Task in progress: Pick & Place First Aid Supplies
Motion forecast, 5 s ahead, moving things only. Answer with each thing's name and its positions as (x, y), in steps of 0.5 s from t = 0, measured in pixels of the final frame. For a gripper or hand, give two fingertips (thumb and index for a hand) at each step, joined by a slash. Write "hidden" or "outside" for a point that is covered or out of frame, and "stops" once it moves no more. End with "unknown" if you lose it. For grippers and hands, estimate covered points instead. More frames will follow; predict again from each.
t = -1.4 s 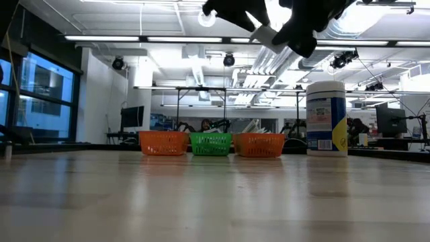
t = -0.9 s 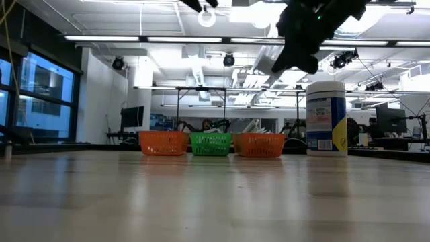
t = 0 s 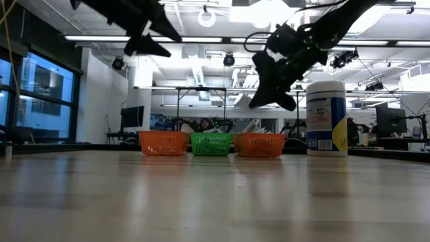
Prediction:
white gauze packet: (246, 102) (250, 112) (255, 121) (259, 131) stops
green plastic basket: hidden hidden hidden hidden hidden hidden hidden hidden hidden (408, 126) (331, 119)
hand on the left: outside outside outside outside outside outside outside outside outside (397, 120)/(390, 122) (325, 113)/(318, 115)
robot's left gripper: (173, 52)/(183, 39) (168, 62)/(175, 45) (168, 59)/(173, 42) (165, 53)/(167, 35) (150, 42)/(151, 24) (147, 44)/(148, 25) (129, 46)/(130, 25) (126, 47)/(126, 26) (130, 38)/(128, 16) (135, 36)/(133, 14) (137, 39)/(135, 17)
robot's right gripper: (250, 107)/(250, 107) (253, 123)/(253, 123) (262, 130)/(262, 130) (260, 128)/(264, 132) (259, 106)/(266, 113) (255, 73)/(260, 81) (240, 46)/(244, 56) (233, 35)/(237, 46) stops

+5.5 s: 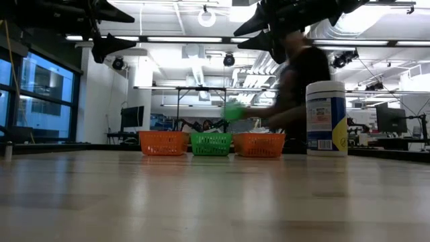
green plastic basket: (234, 112) (137, 110) (49, 109) (10, 104) hidden hidden hidden hidden hidden hidden hidden
hand on the left: (235, 105)/(228, 106) (130, 103)/(123, 105) outside outside outside outside outside outside (184, 134)/(186, 139) outside outside
hand on the right: (242, 110)/(239, 116) (144, 106)/(141, 114) (66, 101)/(58, 116) (21, 90)/(14, 111) outside outside (103, 141)/(109, 147) (152, 134)/(156, 140) (200, 128)/(203, 133) outside outside
robot's left gripper: (137, 40)/(135, 18) (137, 40)/(135, 18) (137, 41)/(136, 19) (137, 41)/(136, 19) (137, 41)/(136, 19) (137, 41)/(136, 19) (137, 41)/(136, 19) (140, 46)/(139, 25) (146, 42)/(144, 26) (145, 32)/(146, 18) (138, 42)/(139, 28)
robot's right gripper: (234, 35)/(237, 46) (234, 35)/(237, 46) (234, 35)/(237, 45) (234, 34)/(237, 45) (234, 34)/(237, 45) (234, 34)/(237, 45) (234, 34)/(237, 45) (235, 37)/(238, 47) (265, 34)/(266, 45) (299, 39)/(298, 52) (315, 54)/(313, 67)

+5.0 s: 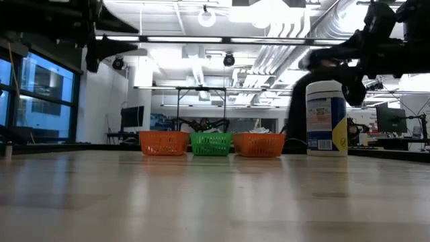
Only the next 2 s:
robot's left gripper: (138, 42)/(139, 28) (123, 44)/(122, 31) (115, 62)/(115, 50) (114, 69)/(115, 62) (114, 69)/(115, 62)
robot's right gripper: (315, 54)/(313, 67) (329, 51)/(325, 65) (331, 59)/(328, 72) (331, 64)/(327, 75) (327, 70)/(325, 79)

